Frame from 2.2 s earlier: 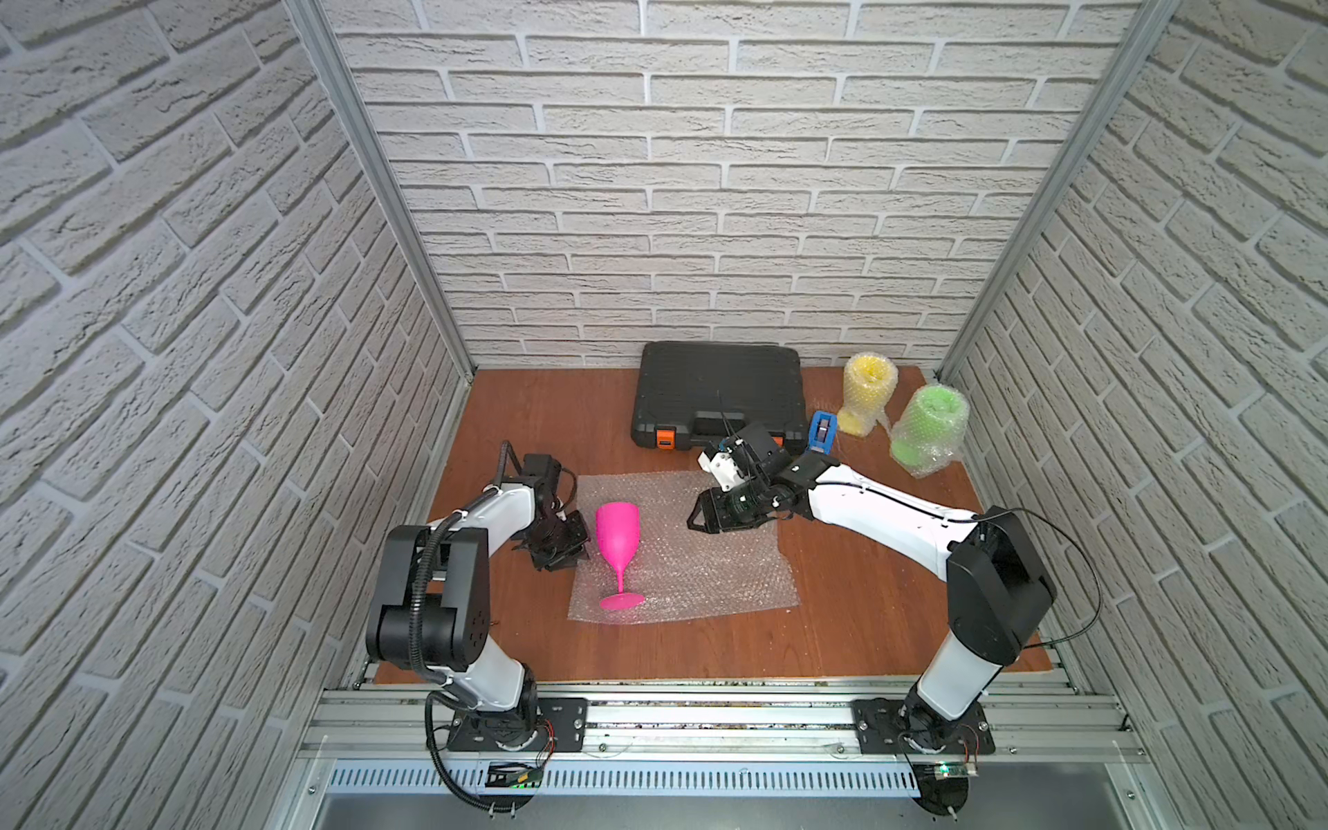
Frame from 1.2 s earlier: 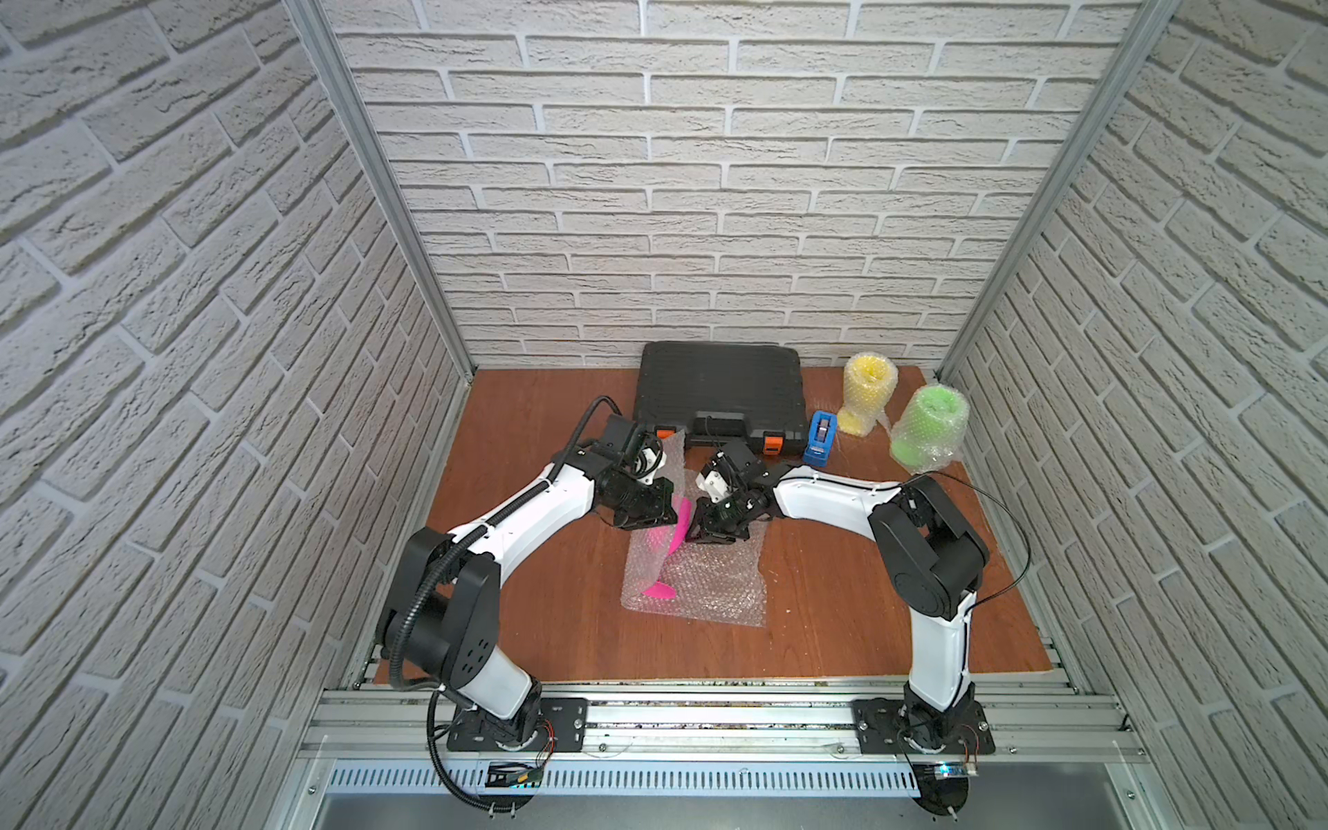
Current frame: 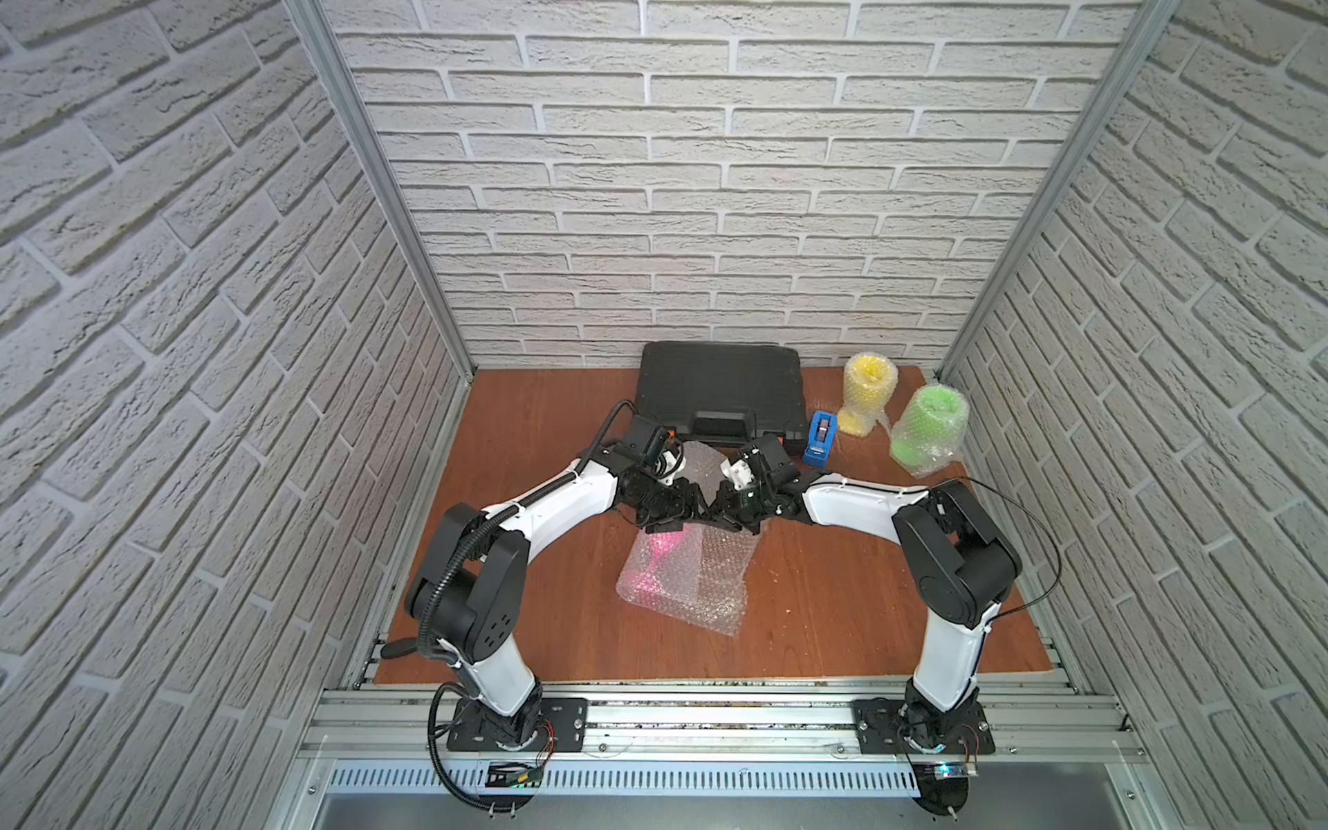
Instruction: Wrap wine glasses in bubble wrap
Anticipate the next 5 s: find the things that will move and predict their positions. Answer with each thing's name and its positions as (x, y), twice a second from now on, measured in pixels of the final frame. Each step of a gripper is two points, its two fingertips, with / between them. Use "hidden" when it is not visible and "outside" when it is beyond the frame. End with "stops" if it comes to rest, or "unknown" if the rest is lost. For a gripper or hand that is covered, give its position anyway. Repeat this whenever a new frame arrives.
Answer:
bubble wrap sheet: (693, 548) (695, 548) (690, 549) (682, 545) (674, 539) (674, 542) (673, 542) (674, 542) (669, 541) (661, 539) (657, 537)
robot's left gripper: (683, 526)/(711, 518) (655, 506)/(702, 508) (653, 524)/(697, 533) (636, 540)/(671, 528) stops
robot's right gripper: (702, 519)/(702, 519) (709, 525)/(709, 525) (715, 525)/(718, 526) (695, 530)/(701, 532) (663, 582)/(664, 583) (707, 574)/(726, 578) (699, 575)/(723, 583) (698, 554)/(709, 558) (702, 555)/(702, 555) (650, 556)/(661, 557) (633, 576)/(659, 569)

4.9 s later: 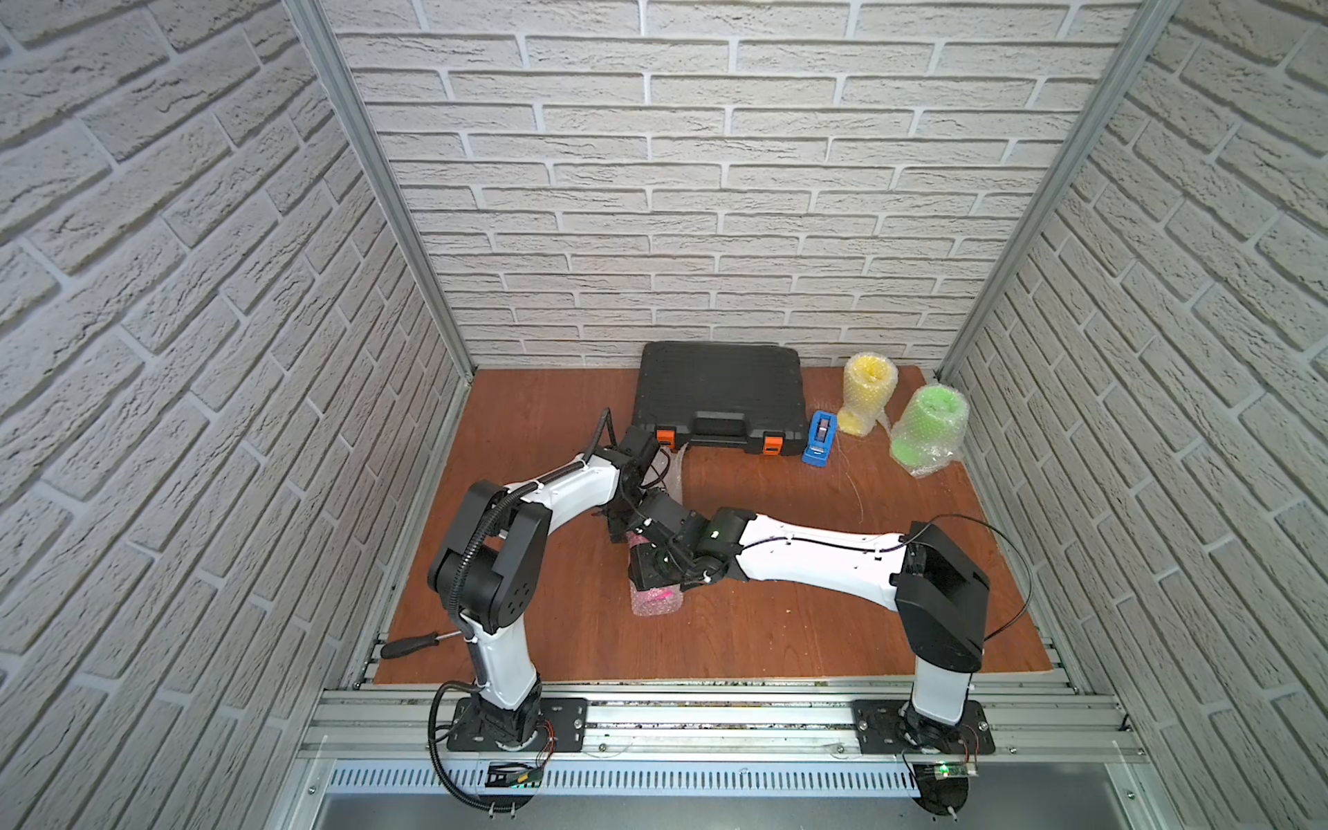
pink wine glass: (654, 562) (656, 562) (654, 560) (676, 579) (699, 598) (712, 600) (710, 602) (691, 600) stops
bubble wrap sheet: (658, 537) (656, 537) (650, 550) (663, 574) (677, 598) (687, 602) (687, 604) (668, 598) stops
robot's left gripper: (635, 539)/(669, 528) (628, 544)/(669, 525) (586, 536)/(629, 512) (567, 490)/(607, 481) (651, 528)/(665, 578) (664, 571)/(663, 615) (655, 585)/(655, 592) (638, 582)/(638, 584) stops
robot's right gripper: (630, 573)/(657, 568) (658, 570)/(659, 570) (688, 572)/(688, 572) (719, 586)/(720, 585) (742, 588)/(742, 587) (749, 583)/(749, 582) (748, 585)/(748, 584) (767, 527)/(778, 506) (825, 458)/(838, 462) (817, 432)/(828, 437) (818, 442)/(824, 445)

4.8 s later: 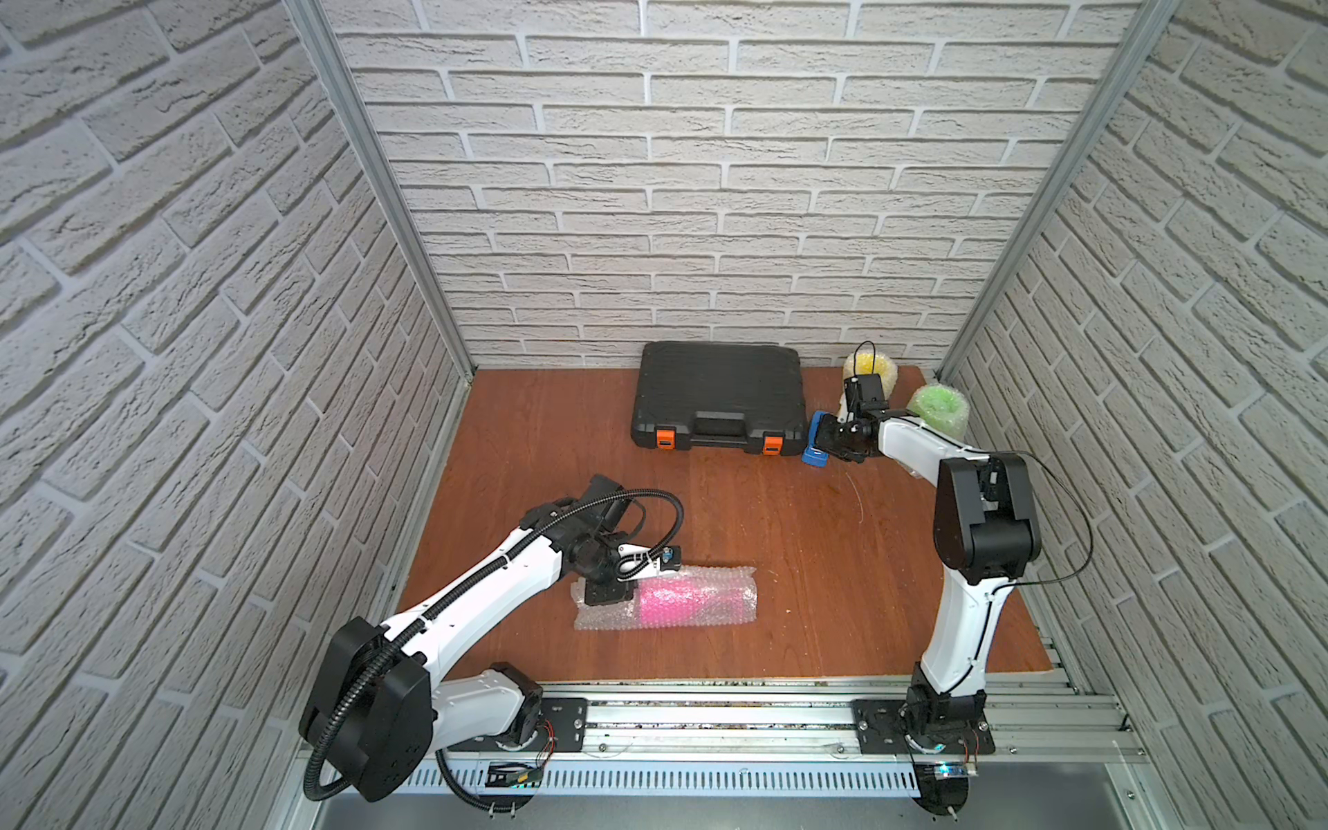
robot's right gripper: (816, 440)/(827, 446) (818, 442)/(818, 442) (814, 458)/(814, 458) (796, 512)/(812, 517) (819, 486)/(837, 493) (806, 463)/(818, 472) (806, 459)/(808, 460) (813, 466)/(813, 466) (817, 472)/(817, 472) (816, 477)/(816, 477) (816, 487)/(816, 487)

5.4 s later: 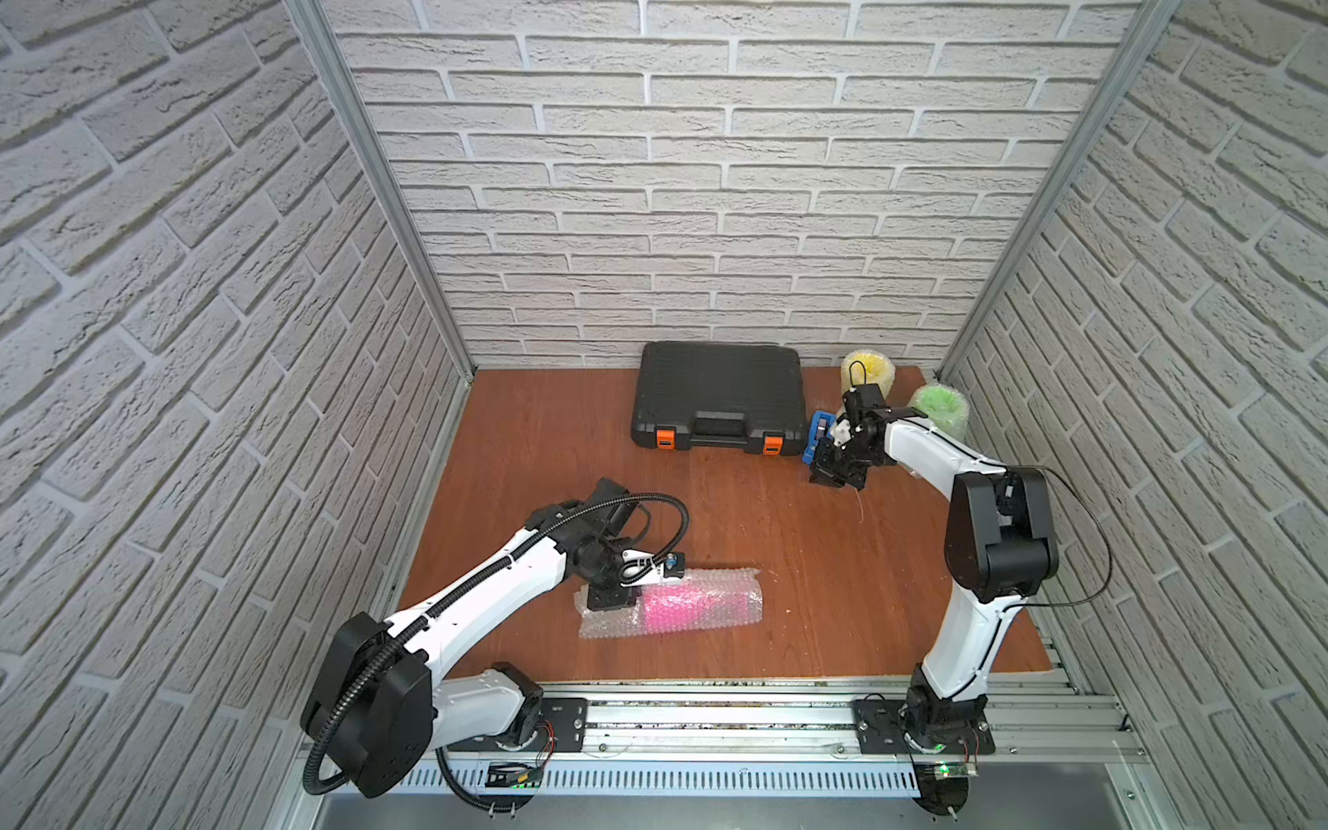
robot's right gripper: (811, 480)/(811, 480) (815, 472)/(815, 472) (813, 504)/(813, 504) (786, 541)/(805, 548) (817, 515)/(842, 526) (812, 468)/(825, 476) (814, 452)/(821, 456) (814, 456)/(821, 461) (814, 457)/(814, 457) (816, 463)/(816, 463) (828, 483)/(828, 483)

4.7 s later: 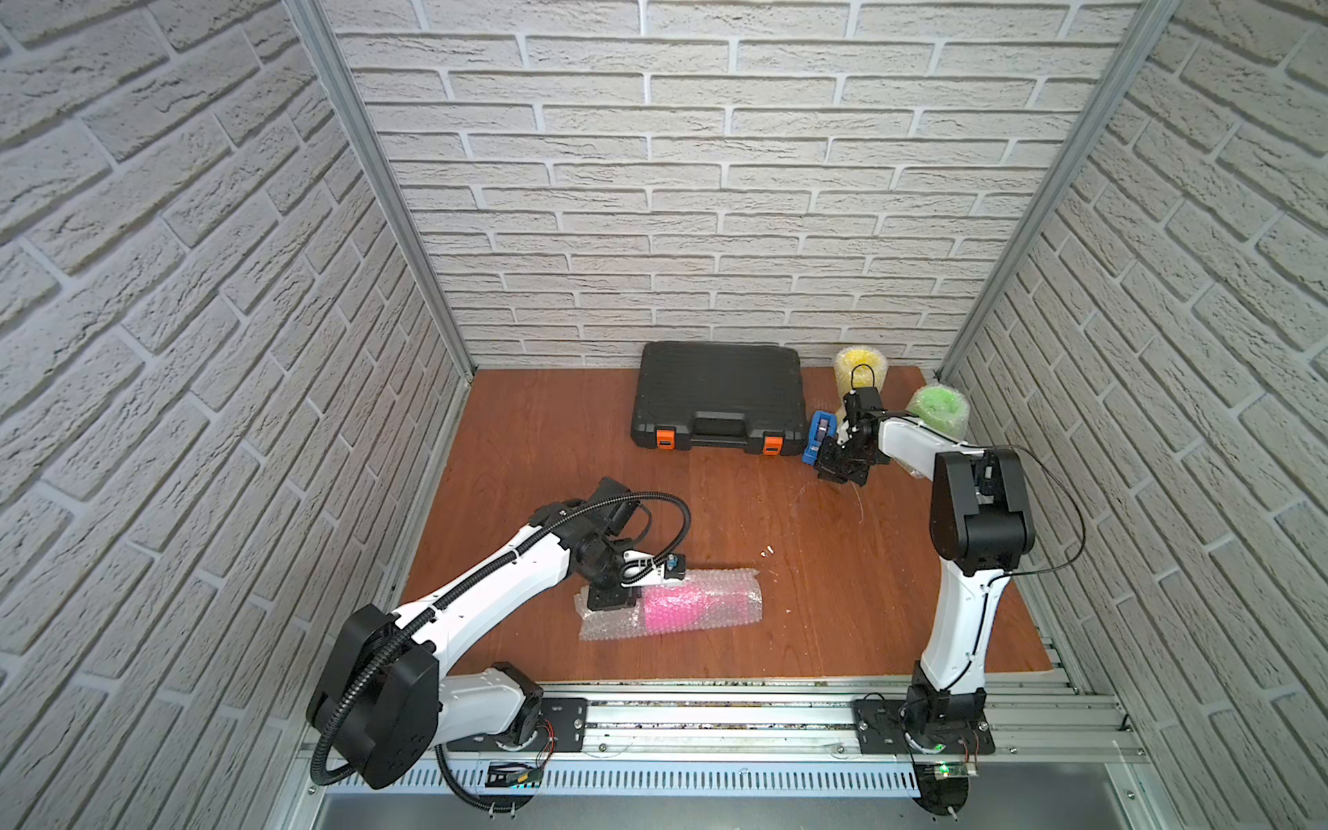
robot's left gripper: (638, 594)/(638, 597) (638, 594)/(638, 597) (639, 594)/(639, 596) (640, 590)/(640, 592) (645, 588)/(645, 589) (649, 588)/(649, 590) (648, 581)/(648, 582) (646, 577)/(646, 579) (650, 582)/(650, 583) (650, 587)/(650, 589) (648, 567)/(648, 587)
robot's right gripper: (821, 477)/(821, 477) (834, 466)/(834, 466) (823, 460)/(823, 460) (816, 519)/(816, 519) (724, 564)/(724, 564) (692, 511)/(692, 511) (694, 539)/(694, 539) (751, 581)/(776, 573) (707, 585)/(726, 552) (698, 620)/(705, 592) (705, 599)/(705, 598)

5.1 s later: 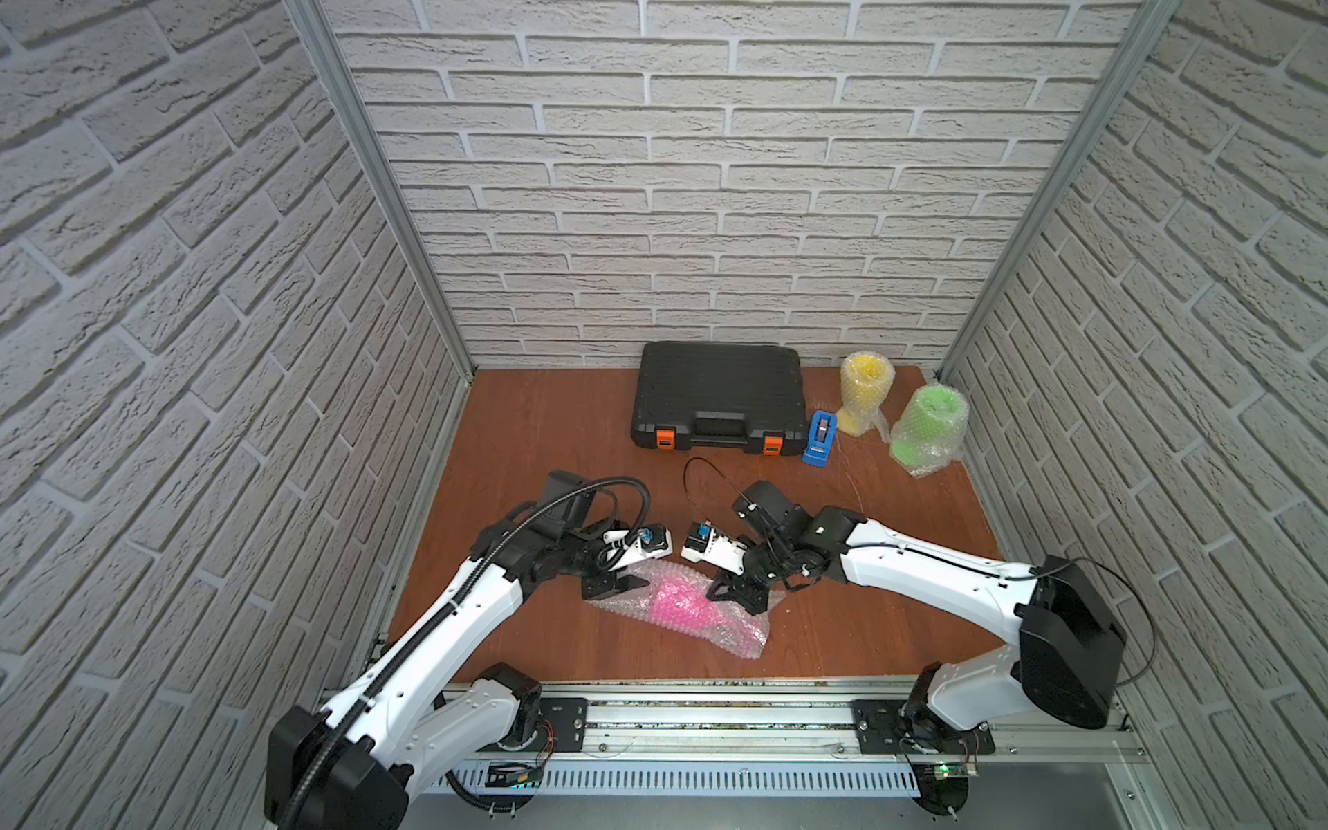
pink wine glass: (705, 614) (724, 596) (733, 608) (675, 585) (672, 579) (678, 574) (680, 568) stops
bubble wrap sheet: (685, 604) (695, 573) (695, 587) (662, 572) (669, 570) (679, 567) (681, 563) (681, 563) (682, 564) (683, 555) (684, 554)
robot's left gripper: (643, 550)/(646, 583) (614, 506)/(636, 571) (631, 531)/(636, 550) (639, 540)/(640, 542) (662, 558)/(663, 559) (681, 553)/(683, 559) (670, 520)/(681, 549) (659, 531)/(663, 541) (683, 548)/(687, 556) (674, 497)/(684, 514) (667, 500)/(677, 516)
robot's right gripper: (710, 595)/(710, 594) (732, 576)/(732, 575) (737, 589)/(737, 588) (698, 576)/(698, 575) (688, 570)/(688, 569) (695, 567)/(695, 566) stops

